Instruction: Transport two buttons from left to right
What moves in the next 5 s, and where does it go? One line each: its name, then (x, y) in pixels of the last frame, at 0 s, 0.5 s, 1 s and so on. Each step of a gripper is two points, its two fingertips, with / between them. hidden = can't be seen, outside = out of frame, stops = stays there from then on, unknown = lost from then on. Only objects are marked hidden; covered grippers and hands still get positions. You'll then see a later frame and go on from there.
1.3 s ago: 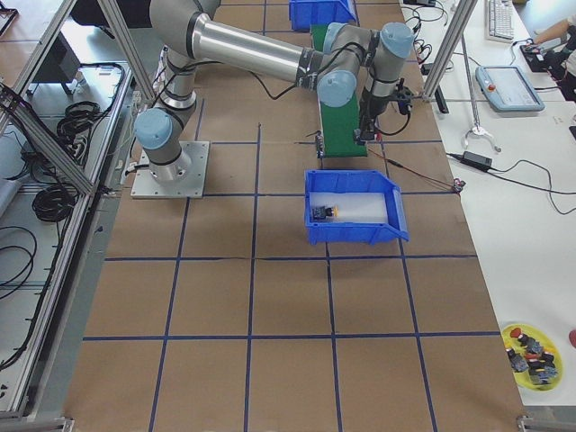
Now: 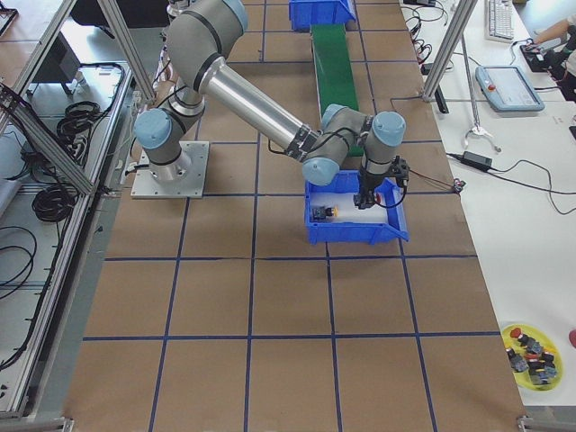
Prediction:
black push button with red cap: (367, 200) (364, 205) (362, 210) stops
robot's right gripper: (361, 197)/(362, 207) (359, 204)/(360, 214) (358, 207)/(358, 217) (359, 201)/(361, 219) (363, 190)/(365, 211) (362, 165)/(365, 188) (350, 120)/(354, 141) (341, 69)/(339, 88) (321, 61)/(319, 79) (315, 58)/(313, 76) (314, 58)/(312, 76)

